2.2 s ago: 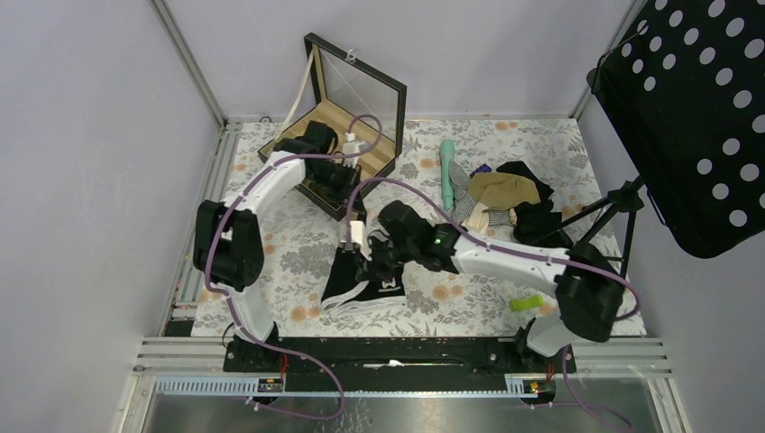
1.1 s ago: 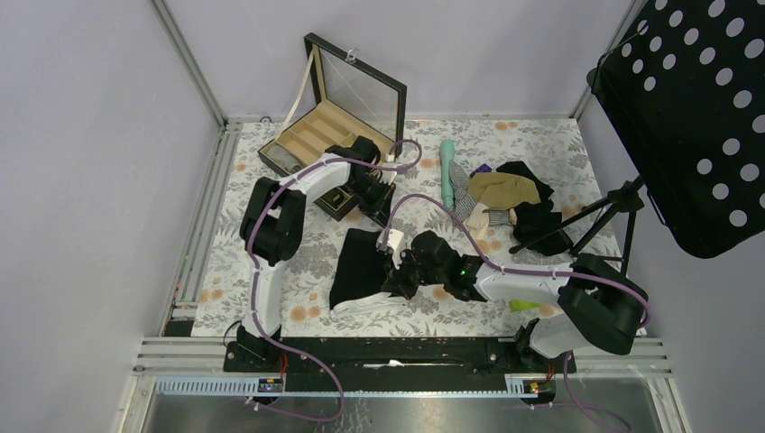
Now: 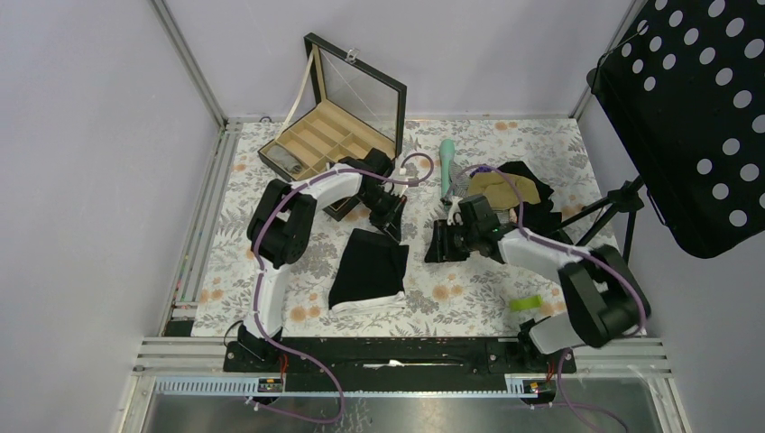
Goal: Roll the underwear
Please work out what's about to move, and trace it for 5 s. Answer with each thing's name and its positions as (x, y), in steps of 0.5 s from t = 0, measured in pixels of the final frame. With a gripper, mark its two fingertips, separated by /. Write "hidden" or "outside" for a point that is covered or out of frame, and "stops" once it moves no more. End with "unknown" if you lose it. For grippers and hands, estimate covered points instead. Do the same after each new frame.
robot's left gripper: (400, 241)/(400, 241) (401, 240)/(401, 241) (401, 241)/(401, 241) (403, 245)/(403, 245) (408, 243)/(409, 243) (403, 235)/(415, 237) (395, 250)/(405, 262) (406, 277)/(414, 291) (395, 298)/(396, 301) (358, 246)/(368, 260) (340, 277)/(346, 287)
robot's right gripper: (425, 259)/(435, 258) (406, 247)/(415, 249) (407, 244)/(407, 244) (409, 242)/(409, 242) (412, 239)/(412, 239) (423, 225)/(431, 226) (416, 244)/(424, 245) (410, 238)/(418, 241) (411, 239)/(419, 241) (400, 229)/(403, 228) (403, 250)/(404, 250)

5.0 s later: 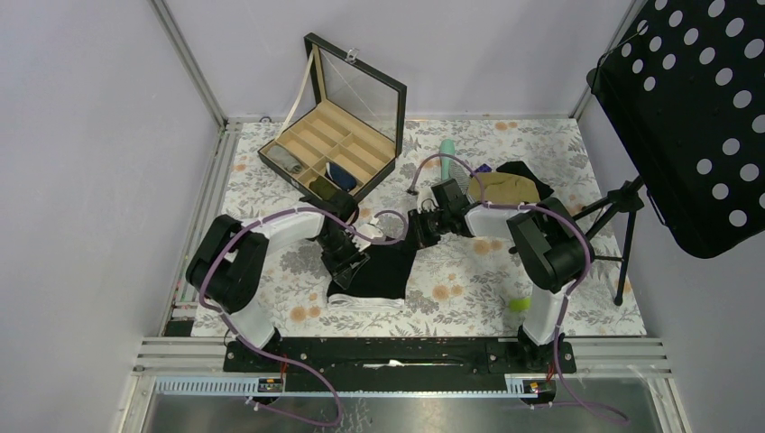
black underwear with white waistband: (373, 270) (374, 266) (374, 263) (380, 262) (388, 263) (390, 261) (390, 258) (382, 254) stops
robot's left gripper: (341, 277)/(346, 287) (351, 233)/(351, 251) (330, 216)/(345, 221) (330, 243)/(345, 244) (345, 217)/(355, 221) (354, 244)/(356, 245) (346, 248)/(347, 249) (346, 227)/(348, 233) (351, 248)/(355, 260) (354, 263)/(354, 275) (357, 209)/(371, 244)
robot's right gripper: (403, 250)/(404, 250) (405, 236)/(406, 236) (382, 225)/(382, 225) (386, 230)/(386, 230) (415, 232)/(415, 232) (406, 231)/(406, 231) (406, 234)/(406, 234) (403, 225)/(403, 225) (415, 233)/(415, 233) (415, 234)/(415, 234) (422, 216)/(439, 201)

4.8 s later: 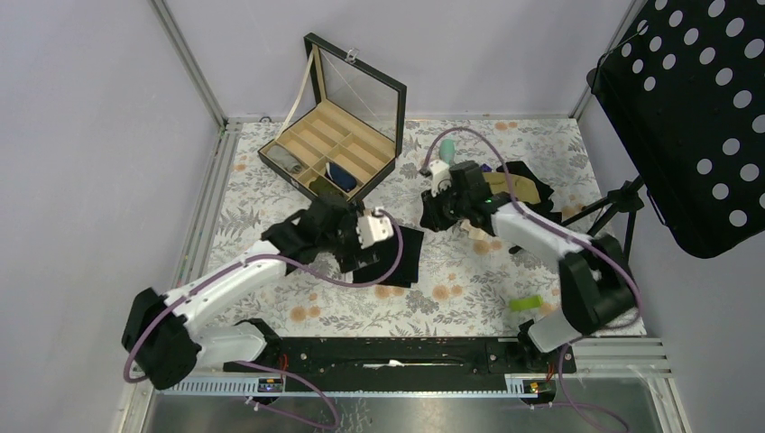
black underwear with white waistband: (386, 254) (385, 253) (382, 253) (383, 253) (385, 253) (391, 254) (393, 255) (395, 254) (399, 254) (403, 261) (410, 264)
robot's left gripper: (356, 225)/(366, 258) (346, 211)/(367, 238) (314, 206)/(341, 215) (305, 208)/(332, 214) (305, 207)/(329, 219) (344, 263)/(341, 288) (364, 278)/(359, 296) (364, 282)/(362, 288) (361, 281)/(361, 282) (361, 282)/(361, 283) (368, 265)/(368, 266)
robot's right gripper: (421, 223)/(425, 220) (427, 262)/(433, 247) (410, 290)/(410, 275) (405, 290)/(404, 275) (405, 280)/(405, 280) (417, 281)/(417, 281) (418, 281)/(418, 281) (418, 281)/(418, 281) (419, 280)/(419, 280) (424, 282)/(424, 282) (431, 283)/(431, 283)

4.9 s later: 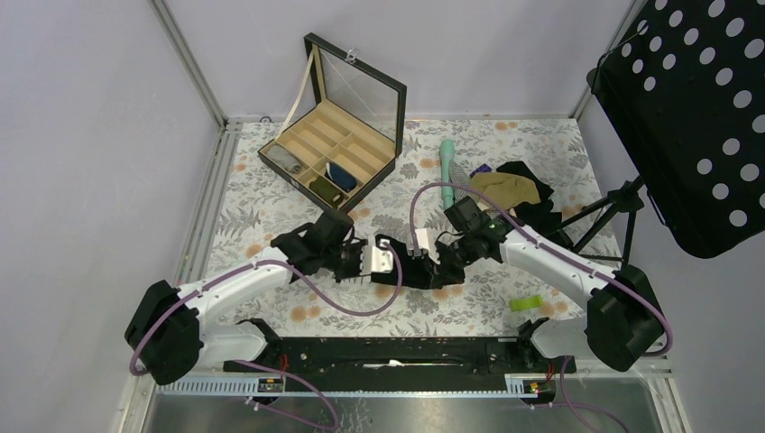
robot's left gripper: (367, 270)/(367, 271) (381, 247)/(381, 248) (385, 236)/(385, 237) (386, 233)/(386, 234) (384, 213)/(389, 225) (369, 221)/(376, 233) (363, 231)/(369, 243) (378, 241)/(383, 253) (392, 227)/(395, 238) (402, 198)/(405, 213) (366, 215)/(376, 230)
robot's right gripper: (430, 285)/(430, 285) (438, 276)/(438, 276) (442, 261)/(442, 261) (442, 260)/(443, 259) (442, 249)/(450, 245) (440, 251)/(448, 245) (433, 277)/(435, 276) (440, 260)/(447, 258) (454, 251)/(462, 242) (455, 264)/(462, 252) (428, 278)/(426, 262)

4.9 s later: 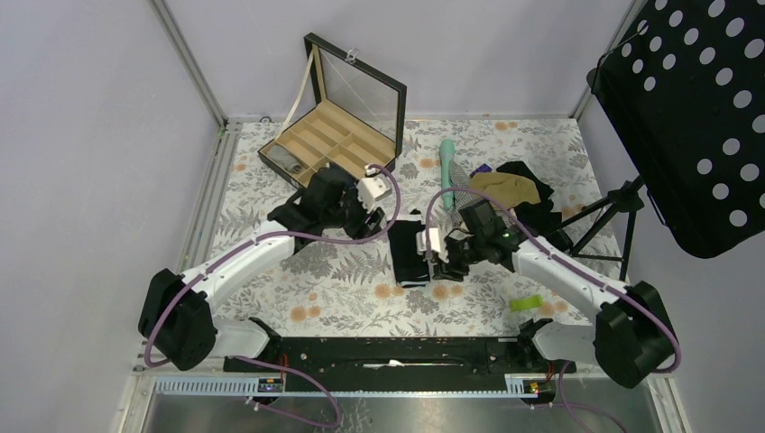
robot's left gripper: (371, 214)/(381, 229) (341, 210)/(353, 224) (337, 214)/(348, 229) (363, 252)/(362, 275) (399, 257)/(395, 281) (409, 264)/(406, 275) (407, 268)/(406, 270) (407, 273)/(407, 276) (410, 276)/(410, 278) (413, 269)/(414, 270) (413, 269)/(414, 269)
robot's right gripper: (433, 278)/(431, 262) (420, 288)/(414, 271) (411, 278)/(410, 275) (410, 269)/(410, 267) (412, 269)/(412, 267) (412, 269)/(412, 267) (422, 251)/(423, 240) (418, 247)/(423, 243) (422, 219)/(429, 212) (456, 244)/(464, 231) (429, 271)/(428, 260)

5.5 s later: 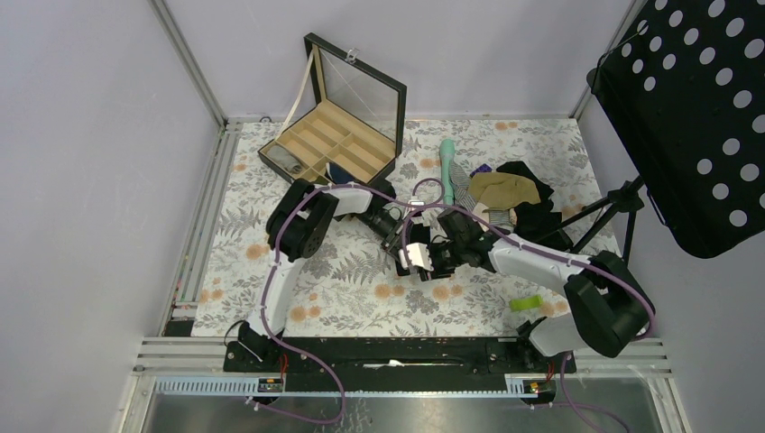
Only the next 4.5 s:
robot's left gripper: (412, 268)/(413, 268) (410, 265)/(412, 264) (368, 217)/(376, 224) (378, 234)/(381, 258) (408, 251)/(406, 273) (413, 258)/(412, 269) (413, 263)/(413, 266) (418, 267)/(417, 270) stops
robot's right gripper: (422, 275)/(419, 262) (423, 271)/(419, 258) (421, 266)/(418, 259) (420, 264)/(419, 258) (419, 263)/(418, 258) (419, 264)/(418, 257) (424, 263)/(423, 248) (429, 252)/(434, 244) (428, 245)/(434, 237) (460, 245)/(471, 227)

